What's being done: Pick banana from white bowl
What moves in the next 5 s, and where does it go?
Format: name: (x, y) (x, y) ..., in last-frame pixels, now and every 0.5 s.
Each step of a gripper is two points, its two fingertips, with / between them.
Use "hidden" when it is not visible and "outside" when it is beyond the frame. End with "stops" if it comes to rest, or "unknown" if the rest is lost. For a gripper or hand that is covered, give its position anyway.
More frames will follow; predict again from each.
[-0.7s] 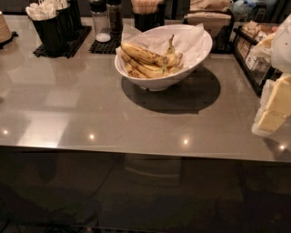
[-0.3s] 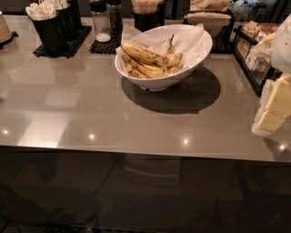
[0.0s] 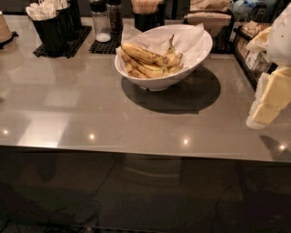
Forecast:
robot gripper: (253, 125)/(247, 47) (228, 98)/(222, 30) (210, 84)/(204, 22) (195, 75)/(189, 19) (180, 67)/(175, 15) (171, 65)/(168, 16) (163, 63)/(161, 17) (154, 61)/(153, 18) (145, 58)/(145, 19) (147, 60)/(150, 23) (146, 63)/(151, 29)

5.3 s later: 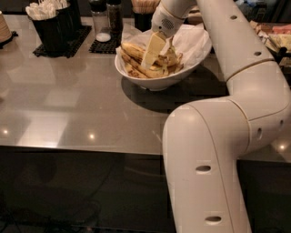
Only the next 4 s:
spotted yellow banana: (144, 54) (144, 54) (144, 54) (144, 52) (145, 50) (147, 49) (148, 48) (150, 49) (150, 51)
robot gripper: (145, 66)/(152, 33) (143, 66)/(150, 37) (140, 66)/(148, 41) (139, 62)/(147, 44) (139, 59)/(147, 44) (139, 56)/(148, 42) (139, 53)/(150, 40) (142, 58)/(152, 42) (142, 63)/(151, 44)

